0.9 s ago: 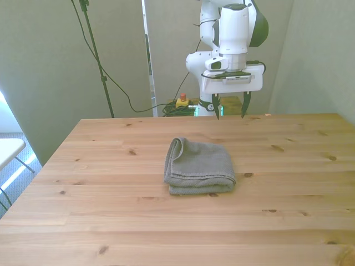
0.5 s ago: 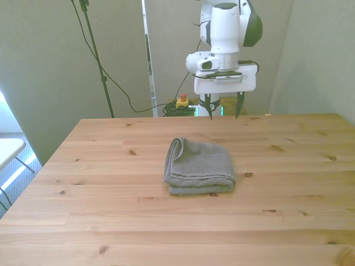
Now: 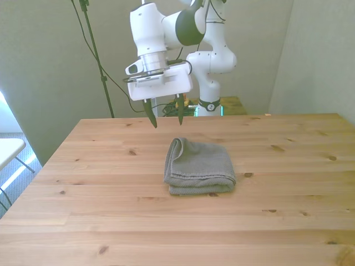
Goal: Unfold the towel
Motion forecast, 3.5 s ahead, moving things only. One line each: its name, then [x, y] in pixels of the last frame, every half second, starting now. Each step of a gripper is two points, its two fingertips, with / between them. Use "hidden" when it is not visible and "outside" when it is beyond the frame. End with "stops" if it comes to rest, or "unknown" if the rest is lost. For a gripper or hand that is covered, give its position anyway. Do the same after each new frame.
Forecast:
grey towel: [200, 167] [200, 167] [200, 167] [200, 167] [202, 166] [210, 165] [226, 161] [233, 162]
robot gripper: [156, 128]/[181, 125] [161, 148]/[185, 143] [167, 148]/[184, 144] [172, 148]/[183, 146] [184, 141]/[188, 140] [226, 125]/[229, 123] [258, 123]/[260, 120] [268, 126]/[270, 123]

